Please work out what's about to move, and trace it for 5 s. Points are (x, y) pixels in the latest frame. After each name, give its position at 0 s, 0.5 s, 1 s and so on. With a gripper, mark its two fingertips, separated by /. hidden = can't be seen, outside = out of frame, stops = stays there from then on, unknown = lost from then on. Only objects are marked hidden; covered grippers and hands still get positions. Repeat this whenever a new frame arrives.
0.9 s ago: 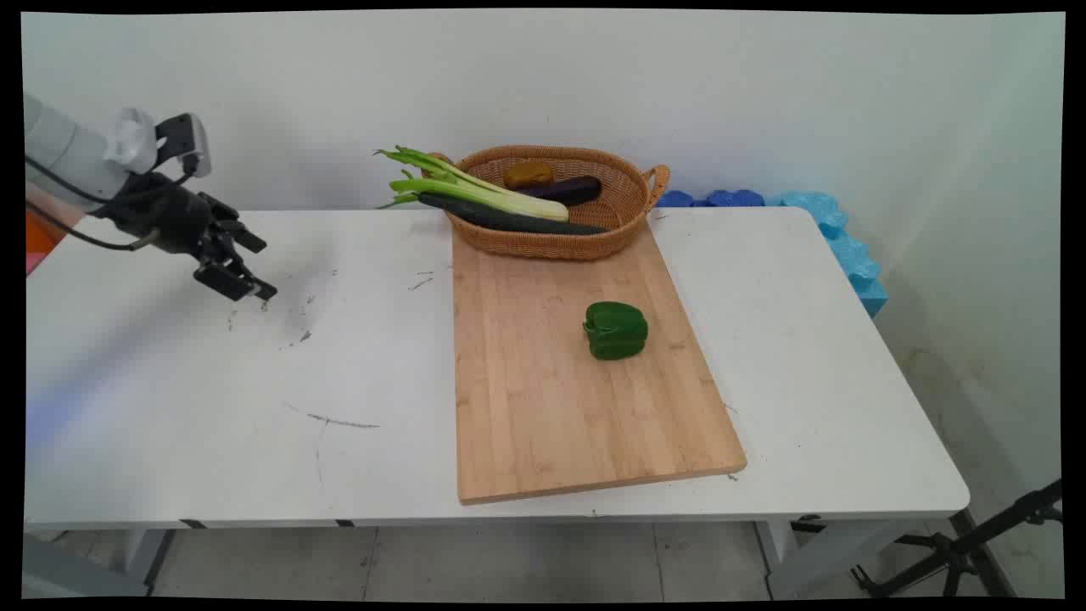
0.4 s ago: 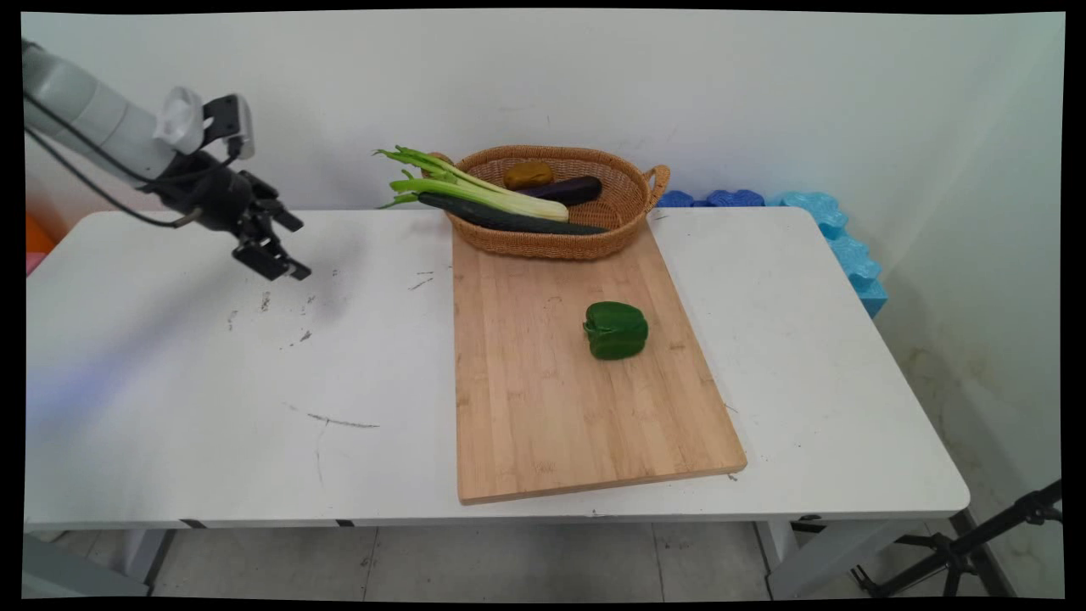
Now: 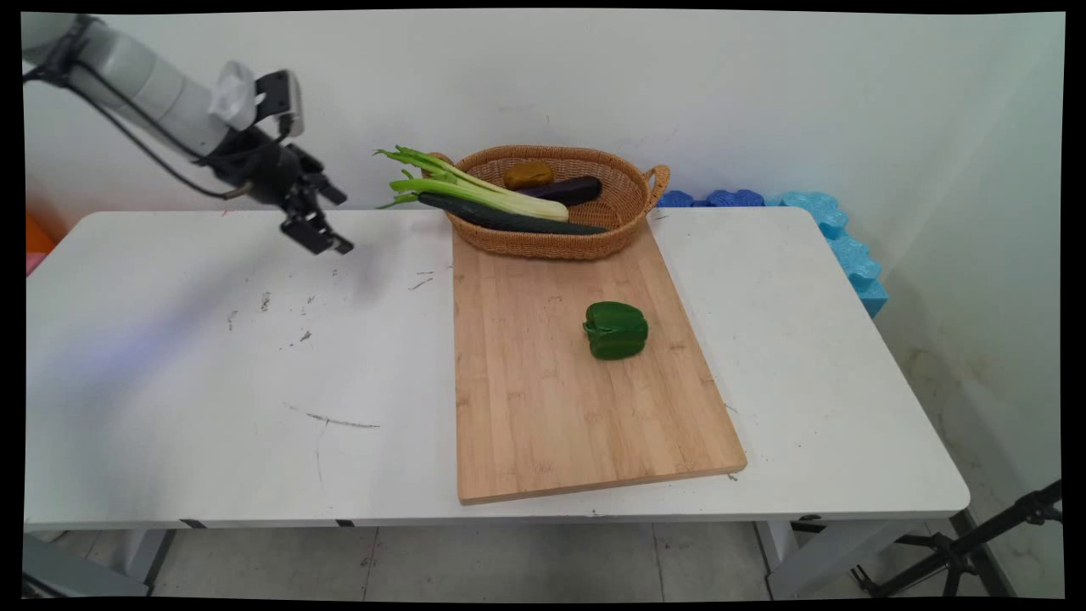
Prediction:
brown potato: (528, 177) (528, 177) (528, 177) (528, 177) (528, 177) (528, 177) (529, 177) (533, 176) (538, 173) (539, 161) (534, 153)
robot gripper: (350, 249)/(344, 199) (412, 207)/(407, 157) (462, 175)/(453, 126) (490, 166)/(477, 124) (513, 173)/(499, 137) (524, 184)/(512, 153) (531, 189)/(519, 160) (536, 188)/(526, 164) (536, 184)/(529, 165) (533, 173)/(526, 152) (526, 165)/(520, 142)

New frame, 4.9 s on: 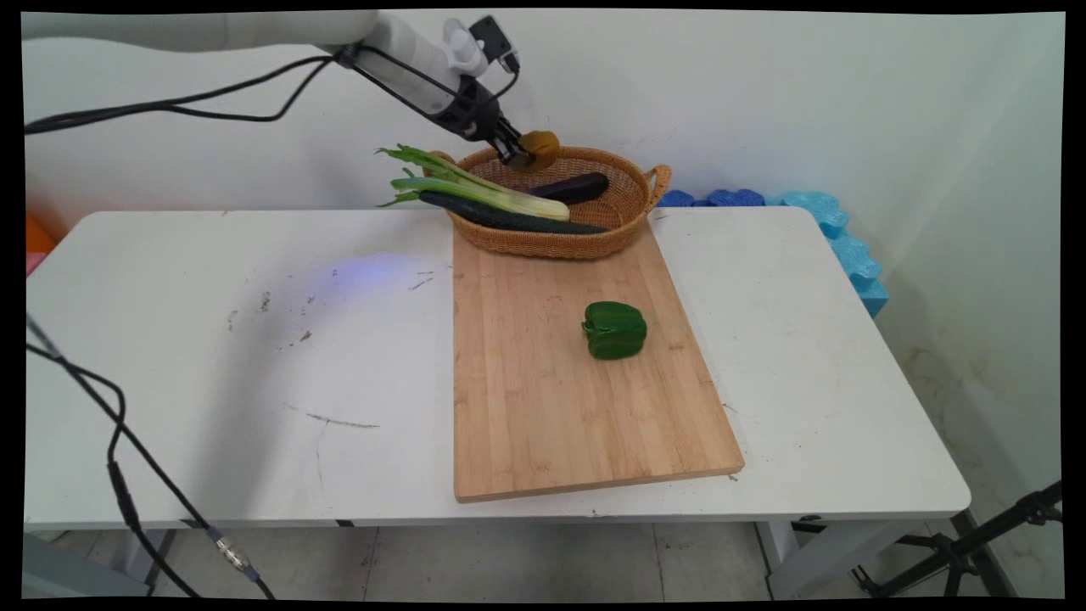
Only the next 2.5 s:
brown potato: (535, 151) (527, 166) (518, 209) (513, 268) (517, 293) (521, 312)
robot gripper: (528, 163)/(521, 141) (518, 178)/(513, 152) (507, 222)/(503, 193) (503, 280)/(499, 253) (507, 306)/(504, 278) (511, 328)/(507, 299)

